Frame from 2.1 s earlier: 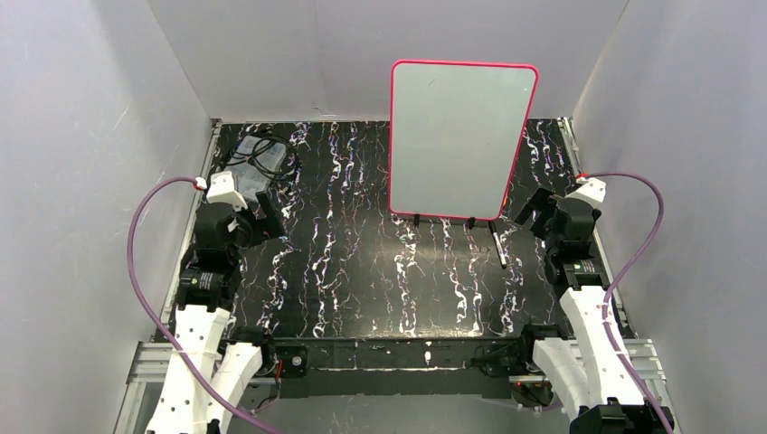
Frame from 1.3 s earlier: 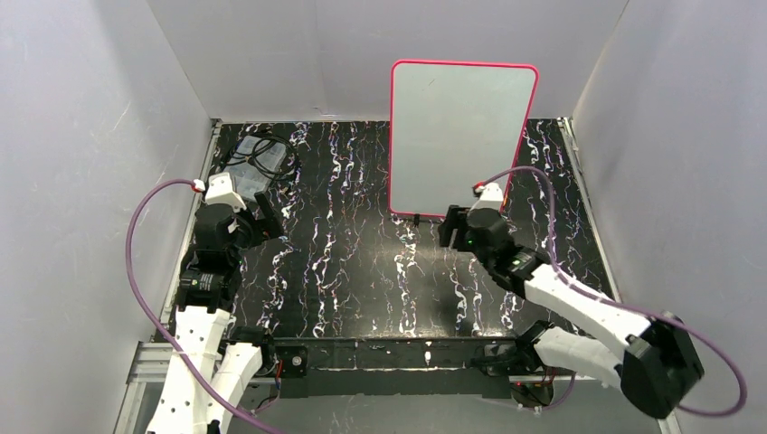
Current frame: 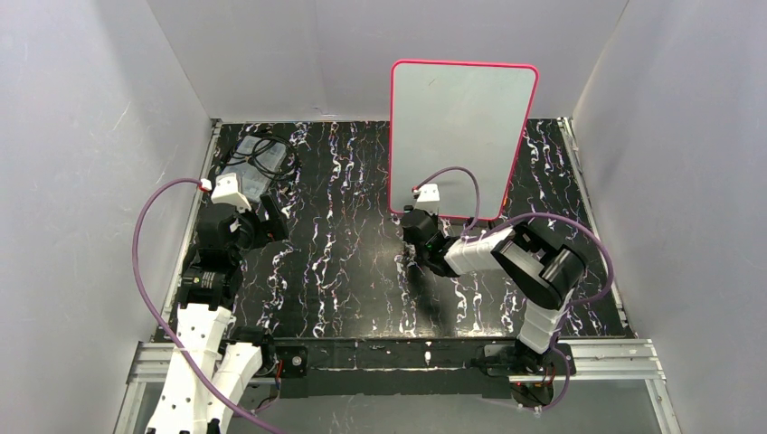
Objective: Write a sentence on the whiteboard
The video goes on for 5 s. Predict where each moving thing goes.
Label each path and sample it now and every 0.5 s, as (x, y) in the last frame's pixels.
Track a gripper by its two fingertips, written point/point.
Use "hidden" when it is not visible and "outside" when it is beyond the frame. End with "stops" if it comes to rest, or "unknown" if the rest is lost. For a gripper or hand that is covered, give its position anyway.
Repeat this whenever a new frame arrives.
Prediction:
red-framed whiteboard: (455, 141) (455, 141) (455, 141) (452, 146) (440, 160) (427, 170) (416, 177) stops
robot's right gripper: (409, 221)/(422, 221) (411, 220)/(420, 220) (413, 220)/(418, 219) (415, 230)/(420, 229) (409, 246)/(414, 245) (398, 258)/(403, 256) (391, 270)/(399, 266) (396, 270)/(412, 262) (442, 266)/(463, 262) (493, 251)/(513, 257) (493, 253)/(508, 256)

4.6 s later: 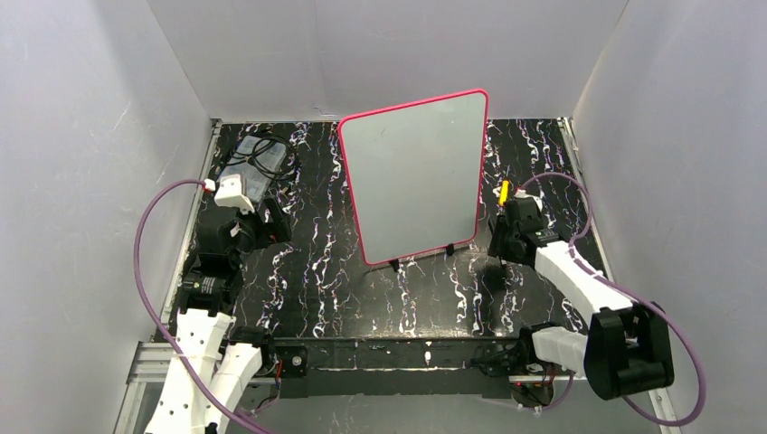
white marker: hidden hidden (500, 233) (491, 174) (409, 170) (359, 206) (339, 226) (339, 232) (340, 233) (344, 238) (351, 249)
black marker cap: (493, 228) (497, 227) (501, 213) (493, 148) (399, 142) (342, 183) (318, 205) (314, 211) (312, 213) (317, 219) (317, 218)
robot's left gripper: (255, 223)/(289, 215) (262, 222)/(296, 217) (266, 222)/(299, 218) (276, 204)/(306, 202) (305, 187)/(322, 189) (314, 197)/(329, 196) (318, 199)/(326, 197) (323, 204)/(324, 204) (325, 207)/(326, 206) (327, 212)/(328, 211) (329, 218)/(330, 217)
robot's right gripper: (493, 251)/(512, 256) (493, 255)/(507, 258) (503, 252)/(504, 252) (495, 176)/(495, 176) (414, 184)/(414, 184) (353, 235)/(353, 234) (346, 237)/(347, 237) (342, 249)/(351, 229) (328, 241)/(331, 235) (334, 244)/(335, 242) (338, 249)/(339, 247)

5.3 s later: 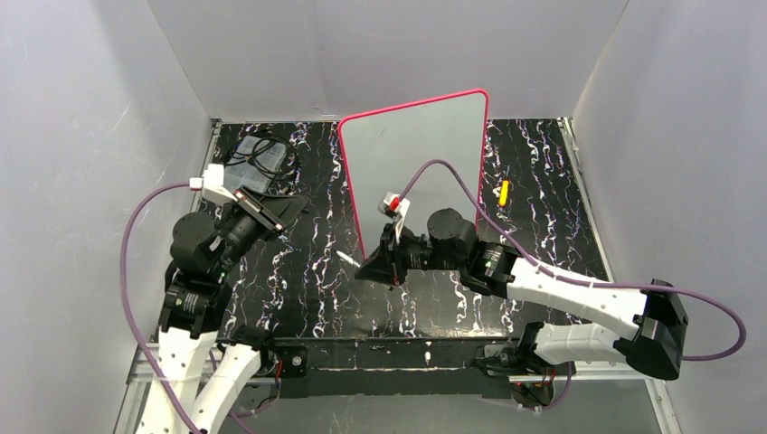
white marker: (358, 266) (370, 258) (379, 249) (384, 247) (381, 237) (369, 232) (367, 231) (366, 230) (365, 225) (357, 219) (351, 215)
black marker cap: (304, 205) (303, 228) (314, 257) (326, 277) stops
robot's left gripper: (306, 198)/(307, 197) (299, 205)/(300, 204) (316, 249)/(318, 248) (306, 266)/(330, 252) (327, 228)/(347, 225) (348, 233)/(360, 229) (365, 231)/(368, 230) (364, 222)/(365, 221) (352, 210)/(352, 209) (343, 205)/(343, 204) (339, 202)/(339, 201)
robot's right gripper: (356, 273)/(357, 271) (365, 271)/(366, 269) (383, 255)/(384, 254) (384, 258)/(386, 256) (374, 243)/(376, 242) (363, 239)/(364, 237) (361, 241)/(363, 240) (359, 241)/(368, 231) (356, 234)/(368, 219) (350, 224)/(356, 216) (347, 220)/(350, 215)

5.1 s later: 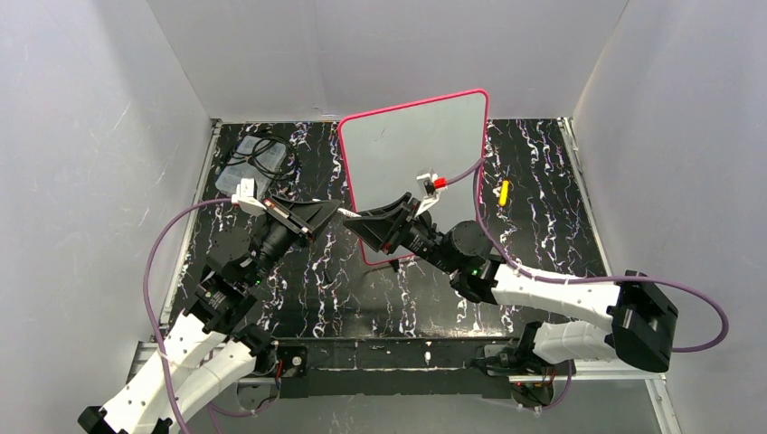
white marker: (350, 215) (348, 214) (348, 214) (348, 215) (353, 201) (392, 182) (391, 157) (392, 144) (383, 145) (378, 142) (377, 137)
robot's left gripper: (338, 202)/(338, 201) (336, 201)/(336, 201) (336, 202)/(336, 202) (336, 204)/(335, 203) (332, 234)/(338, 217) (322, 211)/(351, 216) (330, 166)/(348, 175) (340, 163)/(349, 170) (343, 160)/(348, 165) stops
robot's right gripper: (346, 221)/(350, 216) (344, 218)/(347, 214) (345, 217)/(347, 213) (346, 215)/(347, 213) (361, 203)/(363, 200) (400, 188)/(403, 185) (398, 160)/(401, 158) (402, 148)/(405, 145) (391, 151)/(394, 148) (386, 145)/(389, 142) (384, 141)/(387, 138)

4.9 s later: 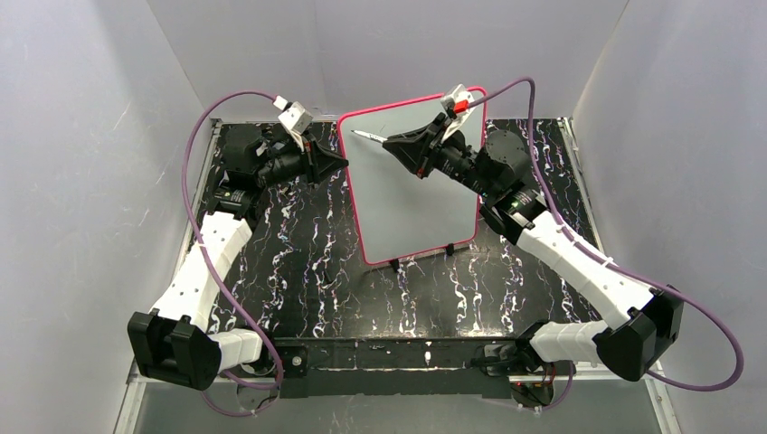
white marker: (376, 138) (378, 134) (380, 150) (383, 152) (387, 139) (381, 145) (384, 147) (392, 150) stops
robot's right gripper: (385, 142)/(388, 139) (386, 137)/(389, 134) (386, 152)/(389, 149) (391, 156)/(394, 153) (394, 143)/(397, 141) (388, 148)/(391, 145) (389, 149)/(392, 147) (397, 156)/(400, 154) (402, 154)/(405, 152) (399, 151)/(402, 149) (401, 160)/(404, 158)

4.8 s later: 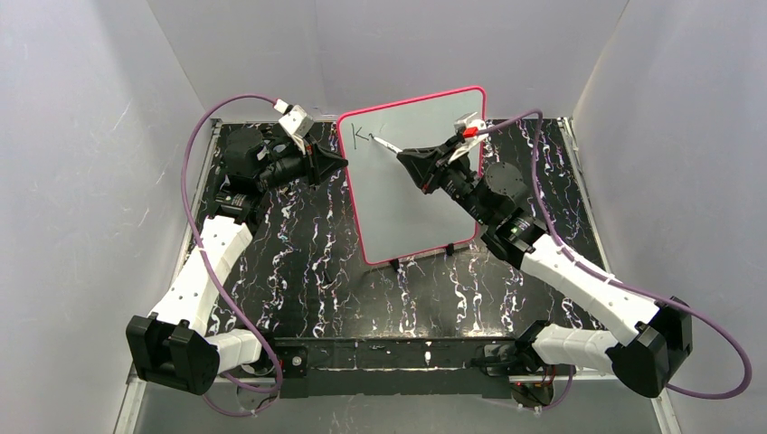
white marker: (393, 149) (395, 161) (394, 146) (391, 145) (394, 145) (397, 145) (398, 155) (398, 154) (401, 147) (404, 152) (407, 157)

